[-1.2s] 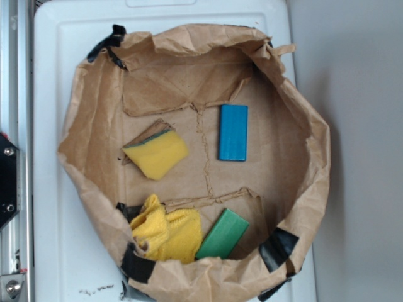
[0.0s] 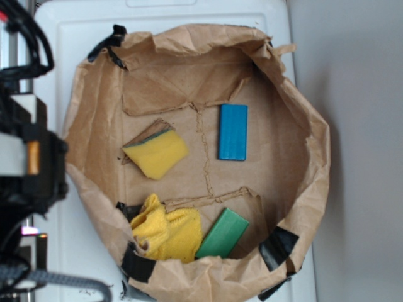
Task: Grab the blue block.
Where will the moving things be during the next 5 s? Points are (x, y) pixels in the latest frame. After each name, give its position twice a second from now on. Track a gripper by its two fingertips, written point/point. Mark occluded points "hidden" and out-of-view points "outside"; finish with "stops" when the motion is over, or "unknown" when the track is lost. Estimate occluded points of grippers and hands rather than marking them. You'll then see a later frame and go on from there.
black robot gripper: outside outside (123, 146)/(161, 195) (123, 144)/(161, 191) (137, 138)/(178, 181) (165, 138)/(207, 178) (193, 138)/(235, 175) (202, 133)/(246, 168) (196, 125)/(244, 159) (207, 126)/(253, 158) (213, 131)/(252, 159)

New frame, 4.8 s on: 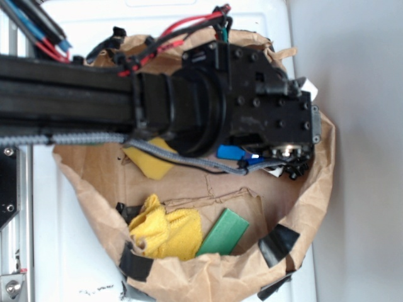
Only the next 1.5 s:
black robot gripper: (211, 128)/(257, 161) (216, 134)/(245, 155) (211, 138)/(234, 157) (192, 155)/(216, 175)

